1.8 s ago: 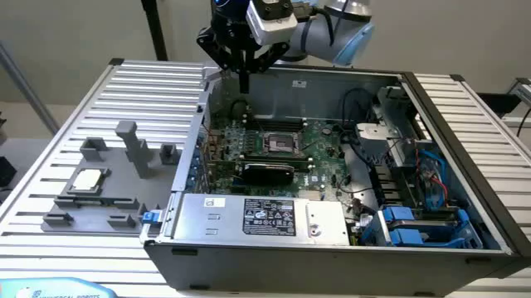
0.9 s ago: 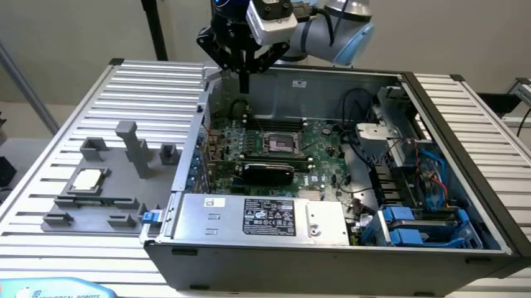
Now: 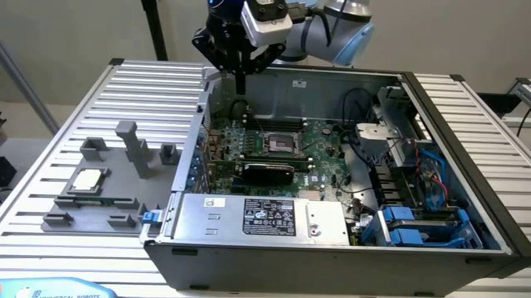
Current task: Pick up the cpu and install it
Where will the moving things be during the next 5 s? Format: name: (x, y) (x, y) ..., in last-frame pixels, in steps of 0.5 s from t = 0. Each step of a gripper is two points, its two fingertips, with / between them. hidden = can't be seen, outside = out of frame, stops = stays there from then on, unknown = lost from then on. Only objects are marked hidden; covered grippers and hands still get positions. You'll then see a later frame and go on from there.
gripper: (244, 92)/(243, 92) (230, 94)/(229, 94) (215, 95)/(215, 95) (201, 95)/(200, 95) (186, 95)/(186, 95) (171, 95)/(171, 95) (157, 95)/(156, 95) (142, 96)/(142, 96) (127, 96)/(127, 96) (113, 97)/(113, 97) (99, 99)/(99, 99)

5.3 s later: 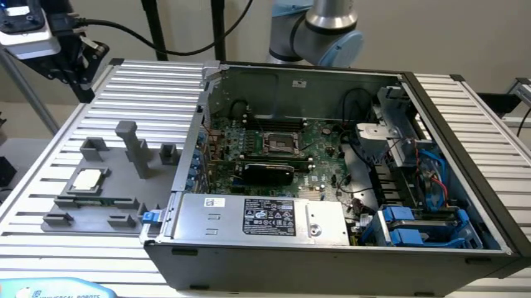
gripper: (91, 100)/(91, 100) (78, 104)/(78, 104) (66, 107)/(66, 107) (54, 111)/(53, 111) (52, 111)/(52, 111) (52, 111)/(52, 111) (52, 111)/(52, 111) (56, 112)/(48, 111) (62, 112)/(42, 110) (67, 111)/(34, 108) (71, 114)/(34, 112)

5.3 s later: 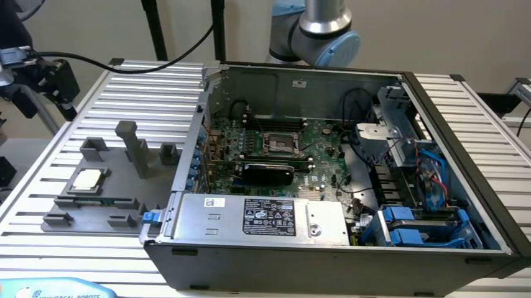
gripper: (72, 118)/(35, 115) (74, 123)/(37, 121) (75, 128)/(39, 126) (77, 133)/(42, 130) (79, 137)/(44, 135) (82, 141)/(47, 138) (84, 144)/(50, 142) (86, 148)/(52, 146) (88, 152)/(55, 149) (90, 155)/(57, 153) (92, 158)/(60, 156)

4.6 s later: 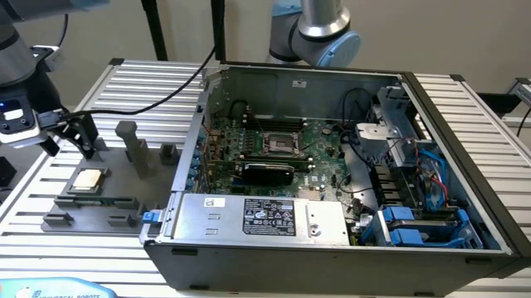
gripper: (90, 156)/(58, 154) (92, 159)/(60, 157) (95, 162)/(63, 160) (97, 166)/(66, 164) (99, 169)/(67, 167) (100, 173)/(69, 171) (102, 175)/(71, 174) (104, 178)/(73, 177) stops

